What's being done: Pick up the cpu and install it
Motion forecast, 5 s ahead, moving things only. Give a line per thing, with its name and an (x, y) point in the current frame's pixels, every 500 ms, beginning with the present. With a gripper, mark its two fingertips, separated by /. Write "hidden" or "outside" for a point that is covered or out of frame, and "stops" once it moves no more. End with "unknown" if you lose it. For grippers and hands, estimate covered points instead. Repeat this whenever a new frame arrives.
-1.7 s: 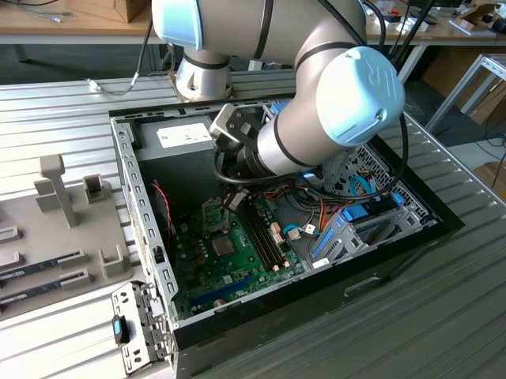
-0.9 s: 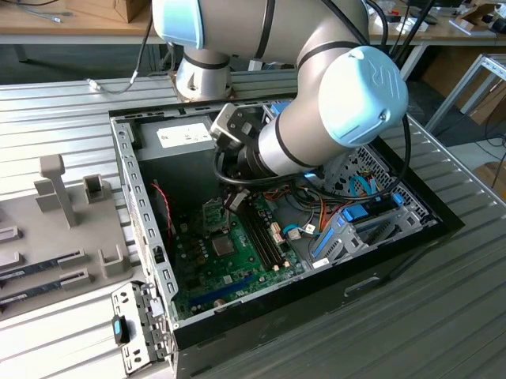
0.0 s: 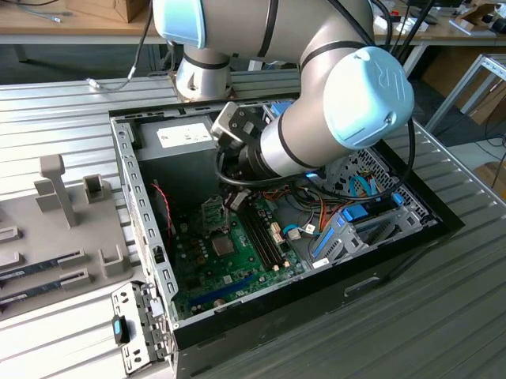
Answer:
metal CPU socket load plate: (215, 216) (216, 217) (216, 219) (217, 222) (220, 236) (222, 245) stops
gripper: (227, 190)/(227, 190) (228, 192)/(228, 192) (230, 196)/(229, 196) (232, 200)/(232, 200) (233, 204)/(233, 204) (234, 204)/(233, 204) (238, 206)/(238, 206) (244, 205)/(244, 205) (242, 199)/(241, 199) (239, 195)/(239, 195) (236, 192)/(236, 192)

